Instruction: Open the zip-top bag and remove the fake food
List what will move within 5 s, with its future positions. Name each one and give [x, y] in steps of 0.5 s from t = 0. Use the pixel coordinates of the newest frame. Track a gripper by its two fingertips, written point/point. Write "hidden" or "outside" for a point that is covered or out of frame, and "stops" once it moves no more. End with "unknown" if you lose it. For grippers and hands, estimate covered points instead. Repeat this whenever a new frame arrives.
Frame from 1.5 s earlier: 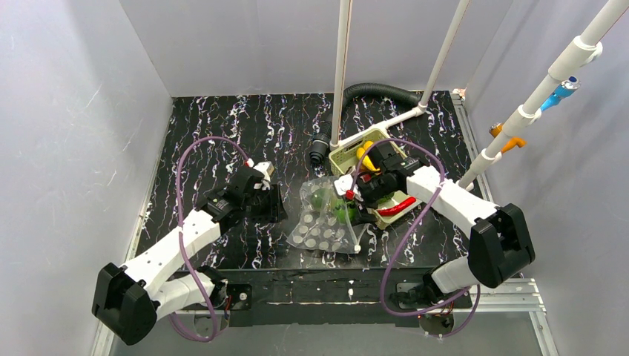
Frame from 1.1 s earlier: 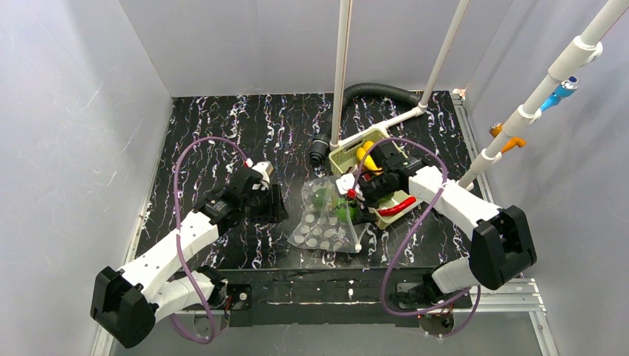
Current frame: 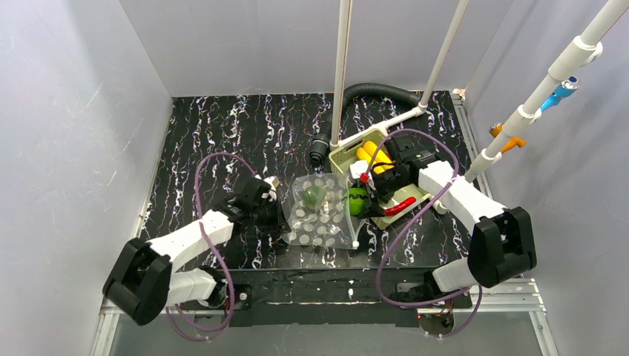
small striped toy watermelon: [358, 202] [369, 200] [381, 199] [387, 197] [388, 196] [388, 200] [385, 204] stops
robot's left gripper: [291, 231]/[291, 231] [283, 232]/[283, 232] [275, 230]/[285, 230] [268, 221]/[288, 222] [264, 217]/[288, 218] [263, 215]/[287, 216] [263, 214]/[286, 216] [262, 212]/[286, 213] [263, 210]/[286, 211] [271, 202]/[291, 200] [278, 201]/[295, 196]
robot's right gripper: [357, 217]/[351, 192] [368, 205]/[367, 181] [384, 199]/[388, 175] [389, 207]/[394, 185] [389, 204]/[395, 181] [388, 202]/[395, 177] [386, 202]/[394, 177] [378, 184]/[384, 158] [366, 195]/[372, 172] [361, 215]/[362, 189] [355, 217]/[353, 194]

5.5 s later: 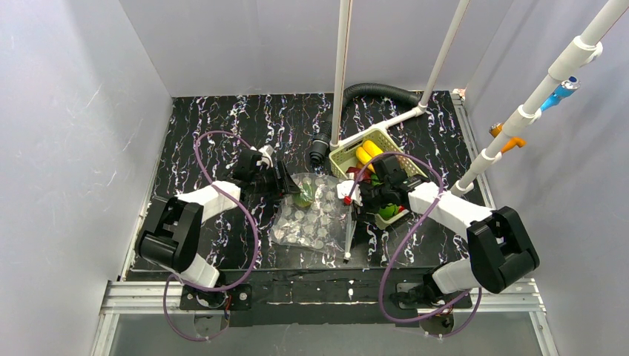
clear dotted zip-top bag: [314, 214] [313, 213] [314, 216] [323, 227] [331, 234] [335, 237] [337, 241] [337, 241] [333, 242] [323, 234] [313, 233]
smooth olive-green toy fruit: [303, 197] [303, 195] [306, 198] [319, 212] [327, 219] [330, 221] [332, 222] hidden hidden [348, 217] [346, 212]
robot's left gripper: [288, 194]/[299, 191] [286, 188]/[301, 184] [297, 184]/[299, 183] [302, 206]/[303, 206] [311, 214]/[312, 213] [317, 220]/[318, 220] [321, 222]/[322, 222] [322, 223]/[323, 222] [305, 221]/[305, 221] [284, 219]/[284, 219] [275, 222]/[275, 222]
robot's right gripper: [351, 219]/[349, 198] [350, 220]/[347, 200] [348, 220]/[346, 200] [345, 225]/[342, 204] [343, 229]/[339, 207] [342, 235]/[337, 210] [339, 239]/[334, 215] [336, 239]/[331, 217] [342, 236]/[337, 215] [344, 229]/[339, 207] [345, 225]/[342, 203]

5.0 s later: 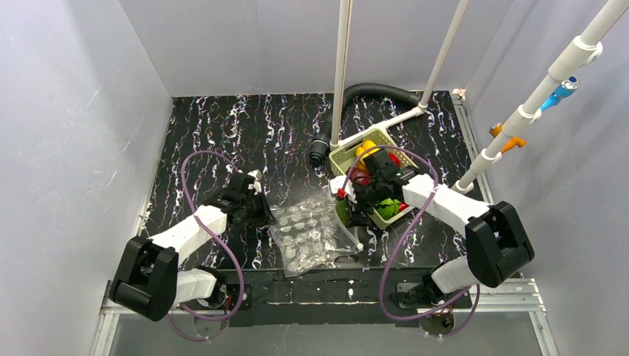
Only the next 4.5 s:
clear dotted zip-top bag: [313, 233] [304, 220] [292, 207] [280, 198] stops
smooth olive-green toy fruit: [346, 211] [356, 196] [374, 182] [400, 176] [405, 188] [407, 193] stops
robot's left gripper: [276, 221]/[276, 221] [270, 214]/[270, 214] [249, 192]/[249, 192] [228, 188]/[246, 181] [224, 179]/[251, 177] [228, 192]/[254, 194] [233, 192]/[258, 193] [216, 184]/[243, 181] [212, 187]/[240, 186] [223, 186]/[249, 191]
robot's right gripper: [345, 226]/[342, 204] [350, 216]/[349, 193] [371, 190]/[380, 170] [394, 182]/[409, 165] [396, 193]/[415, 173] [395, 186]/[413, 161] [403, 191]/[425, 169] [404, 195]/[425, 174] [409, 182]/[433, 166] [410, 183]/[437, 166]

